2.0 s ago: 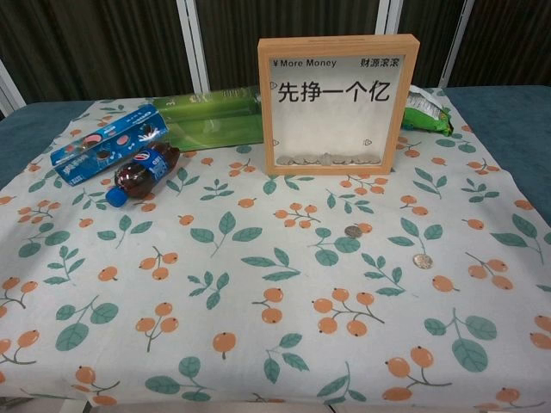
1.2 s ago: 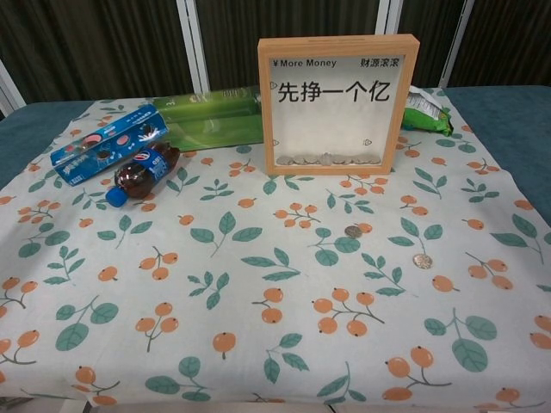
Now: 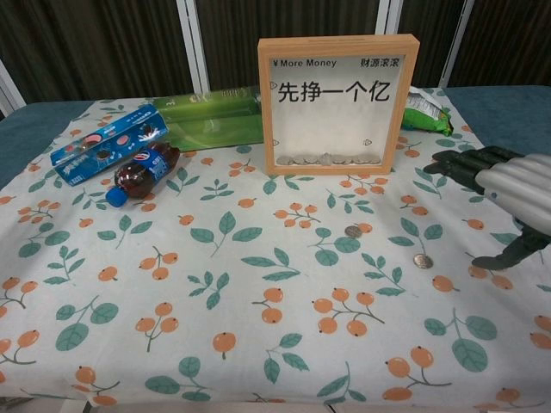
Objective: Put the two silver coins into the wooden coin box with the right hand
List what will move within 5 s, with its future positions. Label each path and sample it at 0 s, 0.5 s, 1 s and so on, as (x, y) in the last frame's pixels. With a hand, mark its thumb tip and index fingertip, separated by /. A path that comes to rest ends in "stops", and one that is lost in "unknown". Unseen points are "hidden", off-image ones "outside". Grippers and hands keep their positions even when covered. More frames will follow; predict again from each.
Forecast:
silver coin: (423, 261) (423, 261) (423, 261) (423, 261) (423, 261) (428, 264) (434, 268) (432, 268) (432, 264) (431, 260) (432, 227)
right robot hand: (474, 262)/(425, 169) (443, 281)/(400, 210) (436, 281)/(408, 240) (434, 281)/(415, 254) (434, 280)/(417, 258) (431, 275)/(421, 263) (429, 272)/(427, 268) (428, 274)/(422, 262) (429, 268)/(427, 257) (427, 262)/(429, 256) (429, 229)/(429, 223)

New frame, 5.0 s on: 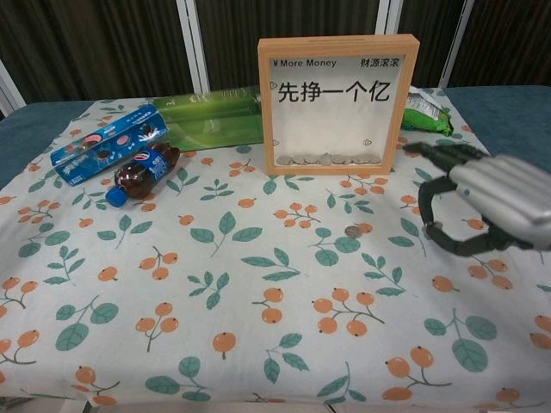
silver coin: (432, 227) hidden hidden (360, 17) (350, 30) (344, 85) (338, 158) stops
right robot hand: (429, 229)/(429, 223) outside outside (358, 19)/(360, 9) (348, 32)/(348, 22) (344, 37)/(343, 25) outside (501, 221)/(449, 113) (436, 229)/(399, 164) (396, 236)/(373, 193) (373, 241)/(358, 210)

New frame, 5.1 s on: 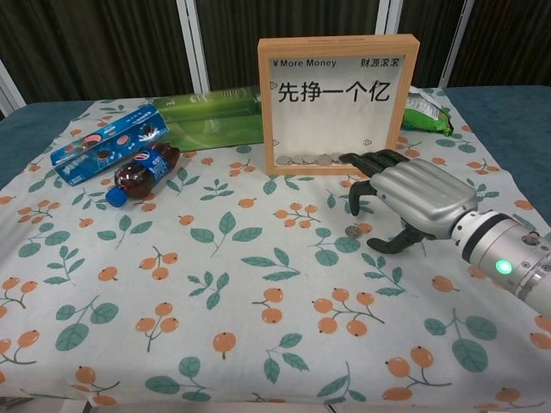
silver coin: (353, 231) (353, 231) (353, 231) (353, 231) (358, 234) (360, 236) (359, 235) (358, 231) (356, 224) (367, 138) hidden
right robot hand: (369, 242)/(356, 213) (365, 244)/(353, 221) (364, 242)/(353, 229) (362, 241)/(350, 229) (361, 240)/(354, 232) (358, 239)/(354, 229) (357, 237)/(354, 226) (356, 234)/(356, 226) (355, 225)/(356, 220) (367, 140)/(367, 133) outside

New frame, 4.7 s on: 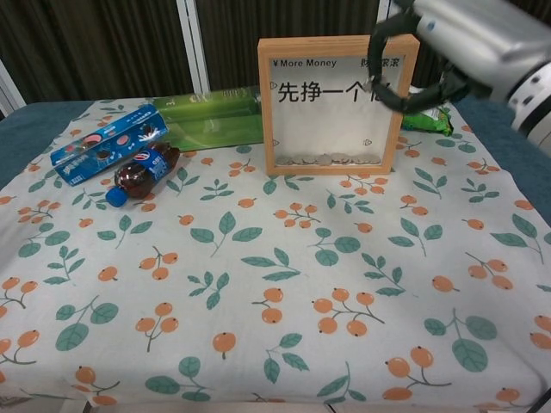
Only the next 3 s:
silver coin: (375, 83) hidden hidden hidden (344, 29) (342, 82) (339, 156)
right robot hand: (375, 86)/(375, 78) outside outside outside (343, 30)/(344, 20) (344, 35)/(343, 18) (344, 37)/(343, 10)

